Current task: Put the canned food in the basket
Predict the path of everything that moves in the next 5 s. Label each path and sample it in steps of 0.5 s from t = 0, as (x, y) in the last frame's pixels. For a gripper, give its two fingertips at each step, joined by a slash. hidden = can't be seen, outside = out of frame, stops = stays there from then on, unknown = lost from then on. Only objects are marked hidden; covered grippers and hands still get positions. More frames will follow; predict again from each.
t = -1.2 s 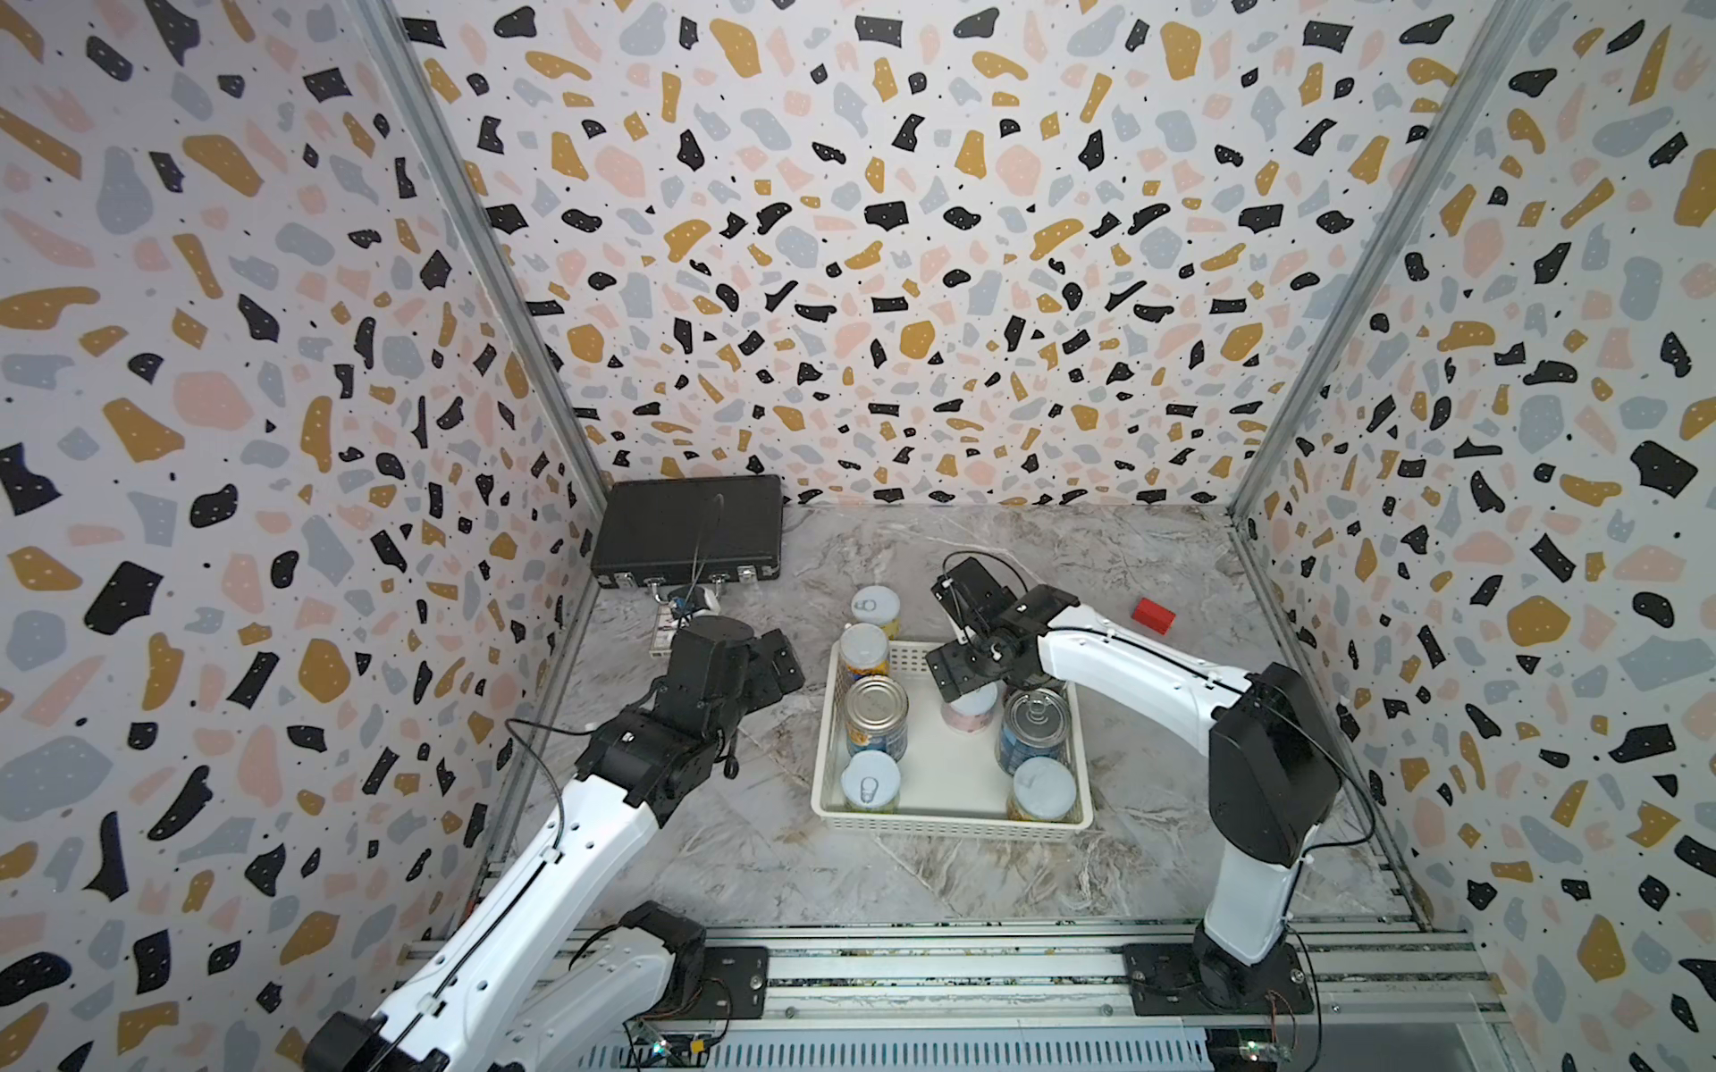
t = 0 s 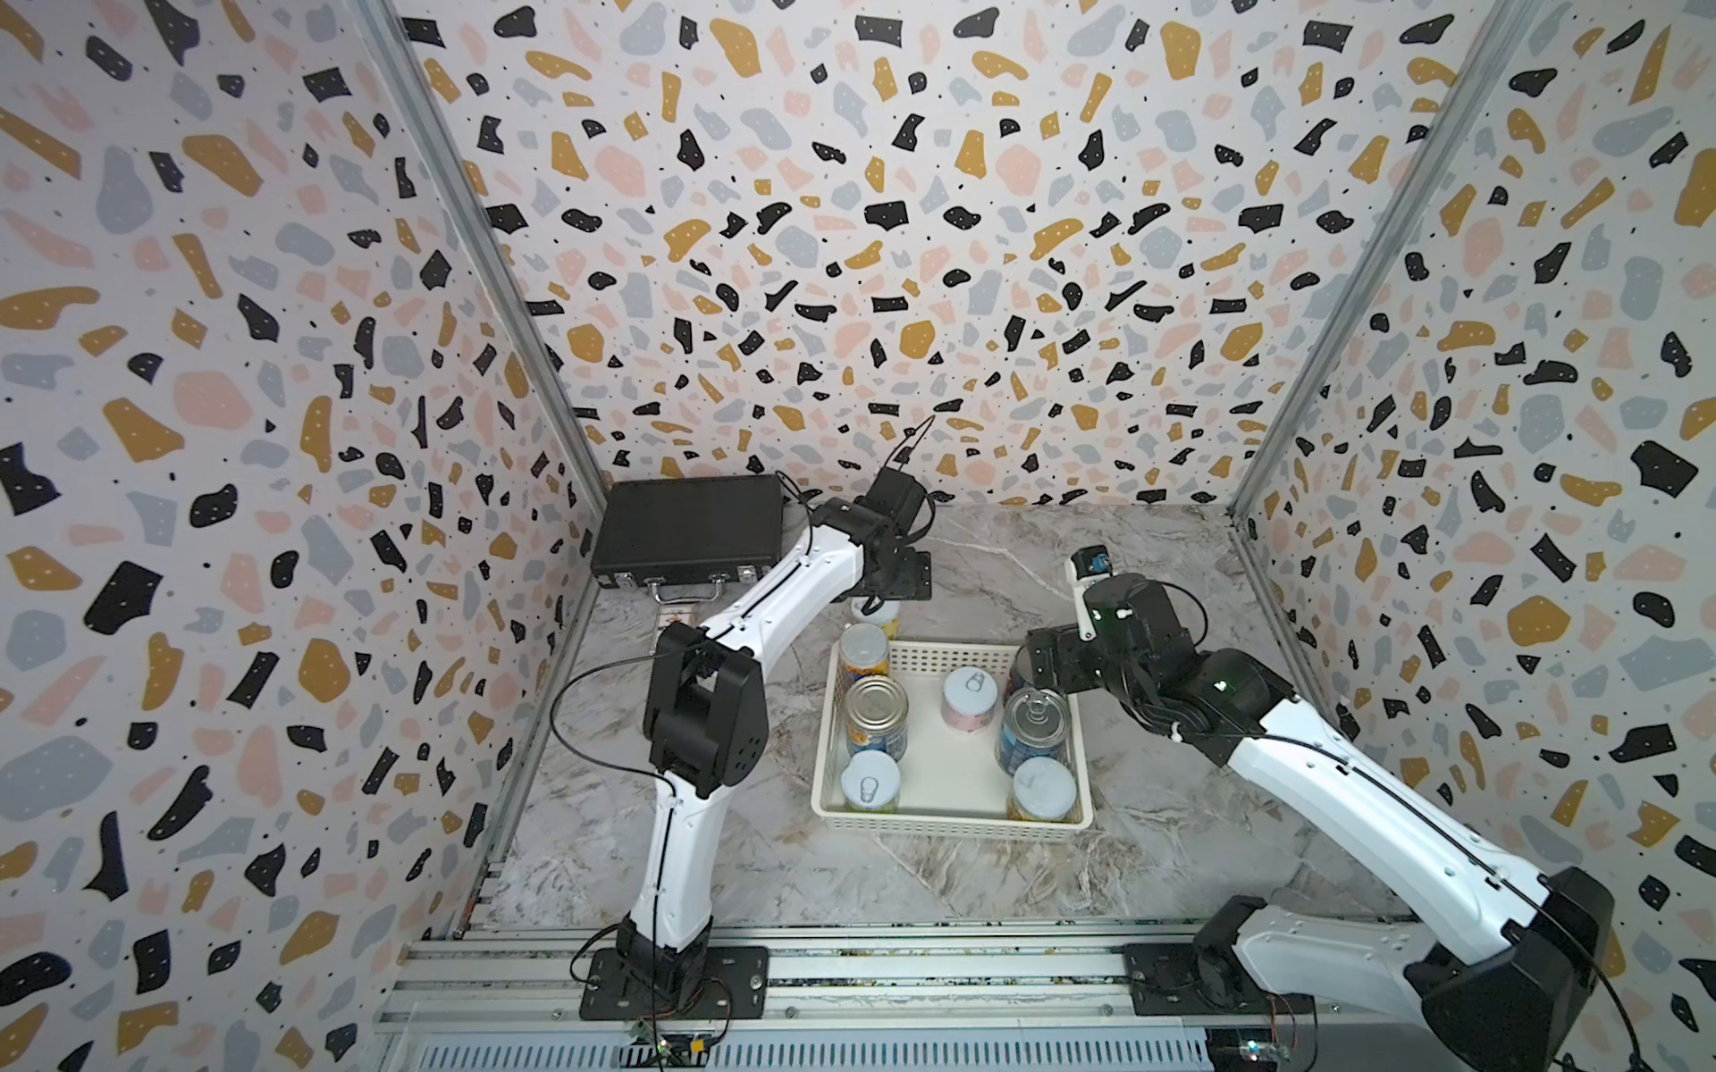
small yellow can with white lid: (874, 608) hidden hidden hidden (877, 592) hidden (933, 756) (937, 776) stops
robot's left gripper: (853, 590)/(919, 589) (848, 611)/(910, 619) (861, 610)/(909, 619) (856, 609)/(903, 617) (846, 580)/(903, 589) (891, 674)/(949, 699) (917, 726)/(973, 753) (921, 756)/(973, 782) (912, 777)/(962, 803) (906, 772)/(965, 801) (883, 712)/(957, 743)
robot's right gripper: (1026, 636)/(1096, 629) (1035, 629)/(1106, 627) (1030, 633)/(1100, 629) (1029, 633)/(1098, 630) (1034, 630)/(1103, 629) (1066, 622)/(1134, 630) (1083, 618)/(1149, 631) (1088, 618)/(1155, 631) (1088, 618)/(1154, 632) (1093, 617)/(1161, 633) (1100, 643)/(1171, 651)

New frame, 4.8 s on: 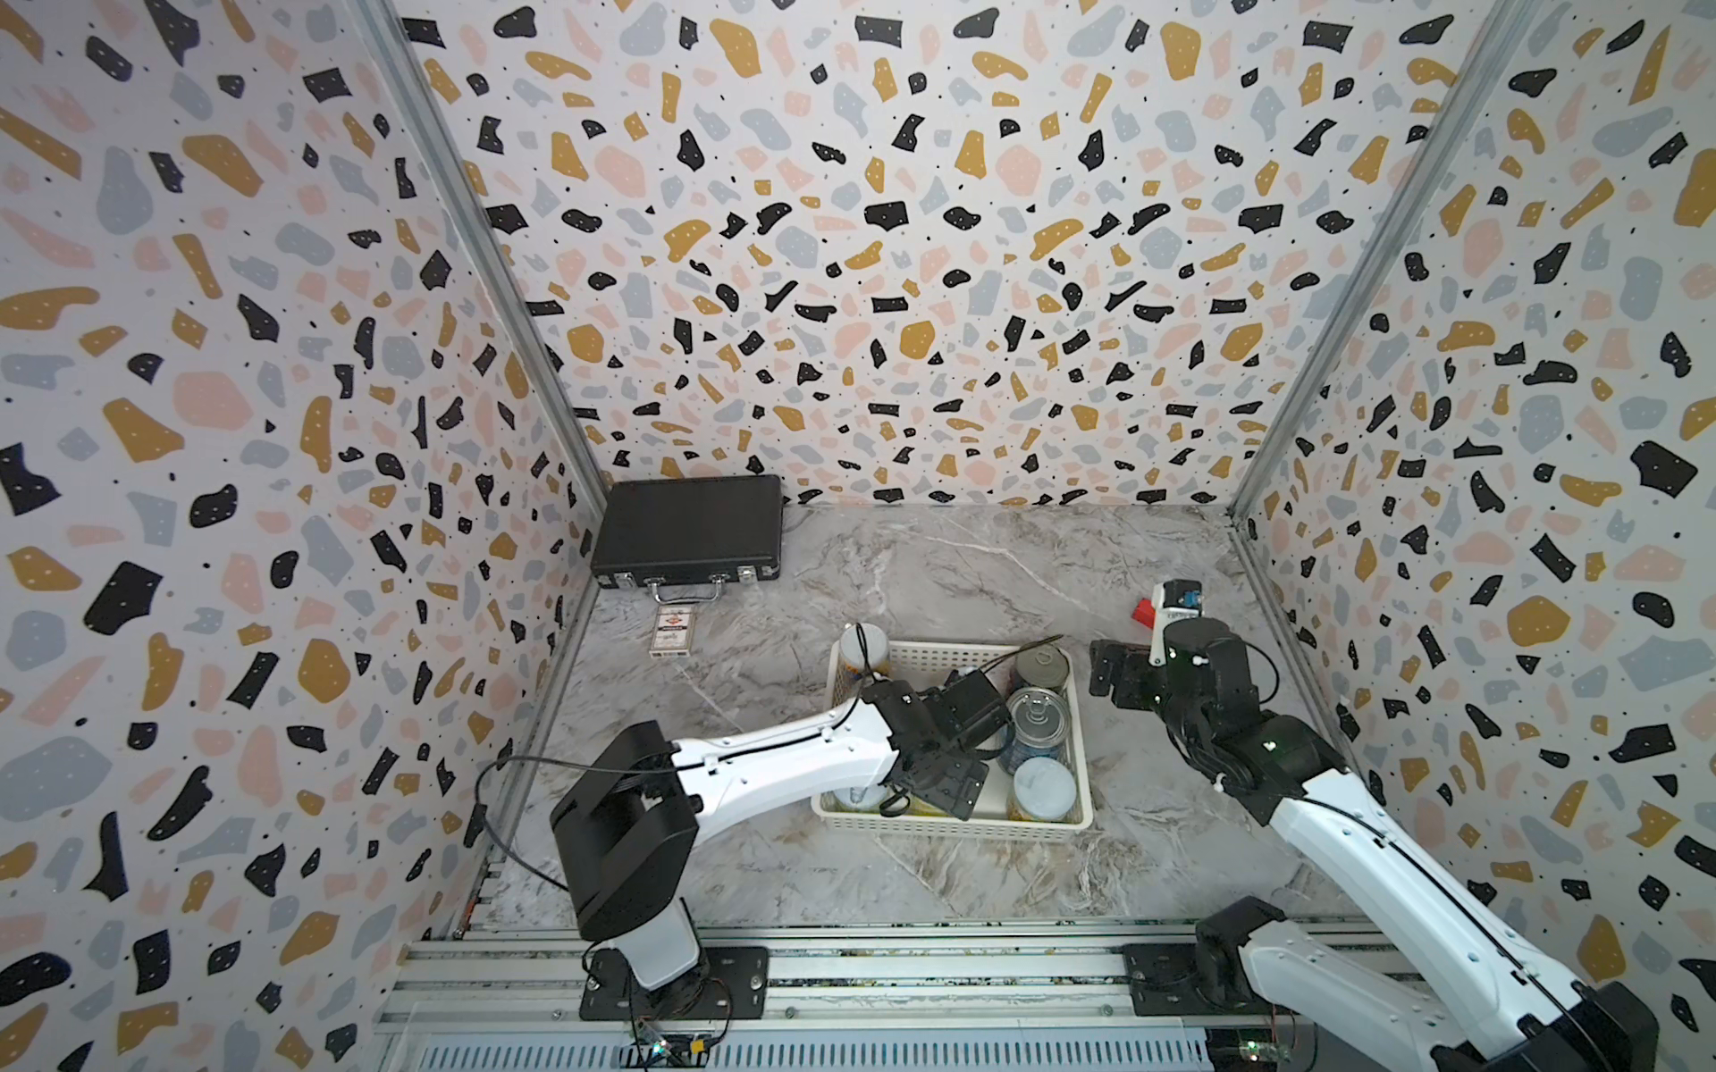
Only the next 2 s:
robot's left gripper: (893, 758)/(961, 790) (769, 647)/(857, 662) (636, 721)/(712, 704) (676, 673)/(747, 670) (668, 676)/(738, 668)
robot's right gripper: (1094, 644)/(1159, 656) (1114, 658)/(1188, 665) (1153, 681)/(1221, 693) (1149, 661)/(1218, 673) (1137, 657)/(1204, 663)

